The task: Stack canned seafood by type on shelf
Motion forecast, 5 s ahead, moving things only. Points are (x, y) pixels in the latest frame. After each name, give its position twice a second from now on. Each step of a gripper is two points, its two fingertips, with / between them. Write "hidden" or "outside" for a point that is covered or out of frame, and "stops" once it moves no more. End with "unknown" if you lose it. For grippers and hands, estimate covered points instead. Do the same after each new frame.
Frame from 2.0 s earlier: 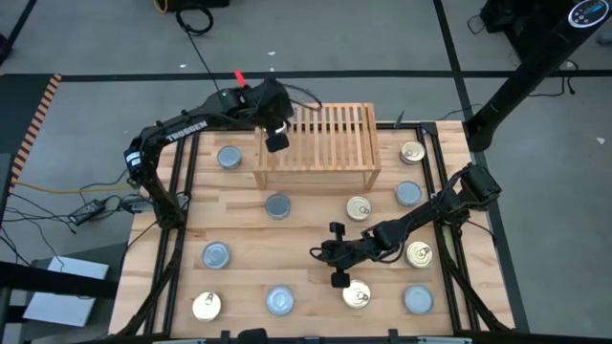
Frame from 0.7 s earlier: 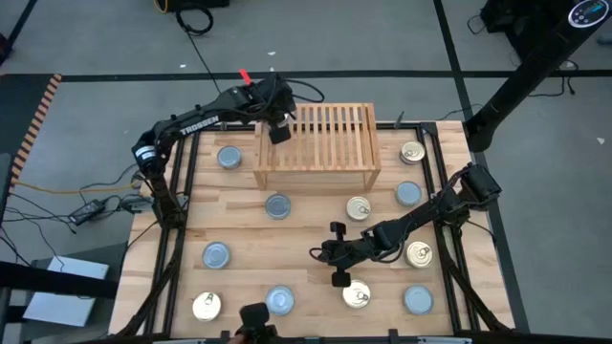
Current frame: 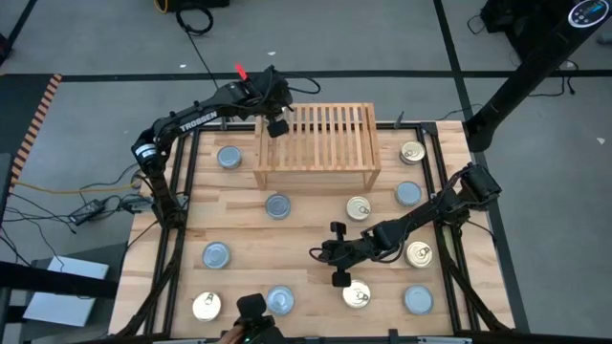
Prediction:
robot's left gripper: (280, 107)/(280, 107) (282, 105)/(282, 105) (287, 107)/(287, 107) (287, 105)/(287, 105) (292, 104)/(292, 104) (295, 140)/(295, 140) (298, 163)/(299, 163) (300, 180)/(300, 180) (292, 203)/(292, 203) (288, 222)/(288, 222) (288, 223)/(288, 223)
robot's right gripper: (320, 258)/(320, 257) (320, 258)/(320, 257) (320, 258)/(320, 257) (320, 258)/(320, 257) (316, 253)/(316, 252) (314, 250)/(315, 249) (311, 251)/(312, 250) (311, 251)/(311, 250) (310, 252)/(310, 250) stops

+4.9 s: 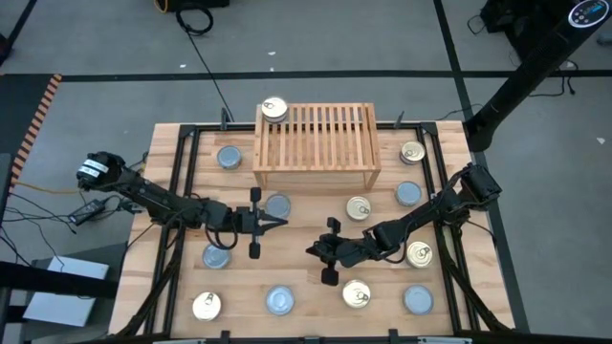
robot's right gripper: (306, 252)/(306, 250) (305, 252)/(306, 251) (305, 252)/(306, 251) (305, 252)/(306, 251) (305, 252)/(306, 251) (305, 252)/(306, 251) (305, 252)/(306, 251) (305, 252)/(305, 250) (305, 257)/(305, 257) (316, 262)/(316, 261) (339, 261)/(339, 260)

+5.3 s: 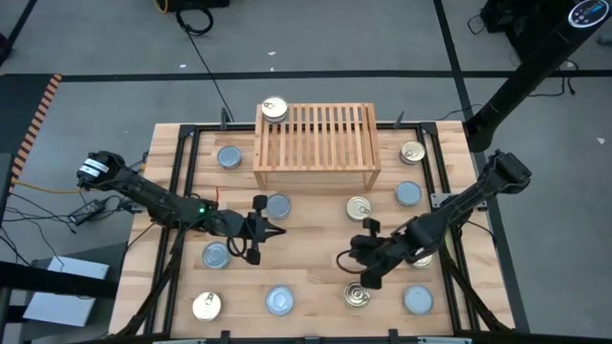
blue can: (277, 206) (277, 206) (277, 206) (277, 206) (278, 205) (281, 212) (294, 232) (299, 236) stops
robot's left gripper: (286, 232)/(286, 232) (286, 232)/(286, 232) (285, 224)/(285, 226) (280, 214)/(281, 220) (278, 214)/(278, 219) (282, 223)/(282, 223) (296, 243)/(296, 243) (302, 249)/(302, 249) (305, 240)/(305, 240) (302, 230)/(302, 230) (301, 218)/(301, 218)
robot's right gripper: (351, 257)/(351, 256) (371, 253)/(371, 252) (364, 263)/(364, 262) (362, 263)/(362, 262) (361, 263)/(361, 262) (360, 263)/(360, 262) (360, 264)/(360, 263) (347, 268)/(347, 266) (341, 260)/(341, 258) (335, 257)/(335, 254) (314, 252)/(314, 251)

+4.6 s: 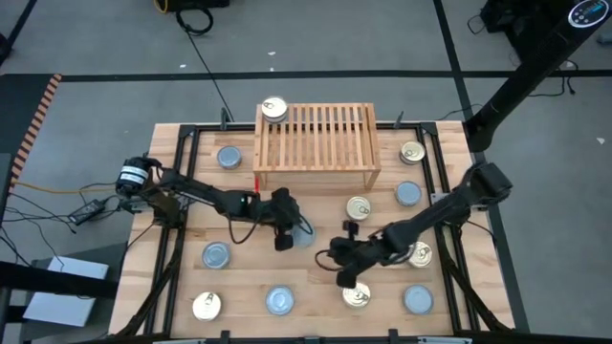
blue can: (302, 234) (302, 234) (300, 235) (298, 239) (297, 241) (295, 243) (292, 242) (293, 243) (293, 243) (295, 246) (305, 238)
robot's right gripper: (327, 256)/(327, 254) (311, 250)/(311, 249) (307, 242)/(307, 242) (306, 238)/(306, 238) (309, 241)/(309, 238) (307, 251)/(309, 236) (299, 248)/(303, 229) (293, 253)/(297, 234) (295, 248)/(298, 234) (300, 251)/(301, 241) (308, 246)/(308, 235)

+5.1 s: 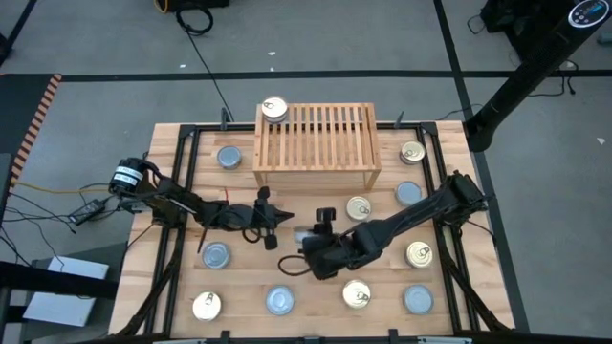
blue can: (306, 237) (312, 195) (322, 160) (335, 136) (347, 119) (353, 116) stops
robot's right gripper: (309, 240)/(309, 230) (316, 202)/(316, 192) (324, 168)/(324, 160) (335, 143)/(335, 134) (346, 124)/(347, 115) (351, 116)/(352, 107) (355, 118)/(356, 109) (354, 123)/(356, 111) (351, 128)/(352, 115) (349, 129)/(352, 113) (344, 117)/(346, 111)

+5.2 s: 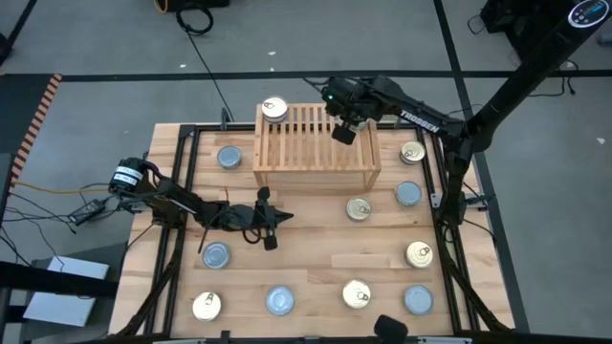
robot's left gripper: (293, 216)/(293, 216) (293, 216)/(293, 216) (293, 216)/(293, 216) (295, 220)/(295, 220) (295, 220)/(295, 220) (295, 220)/(295, 220) (295, 220)/(295, 220) (292, 228)/(292, 228) (283, 241)/(283, 241) (282, 246)/(282, 246) (281, 248)/(281, 248)
robot's right gripper: (349, 116)/(349, 115) (353, 118)/(354, 118) (353, 112)/(353, 112) (336, 115)/(337, 115) (330, 159)/(330, 159) (327, 196)/(327, 195) stops

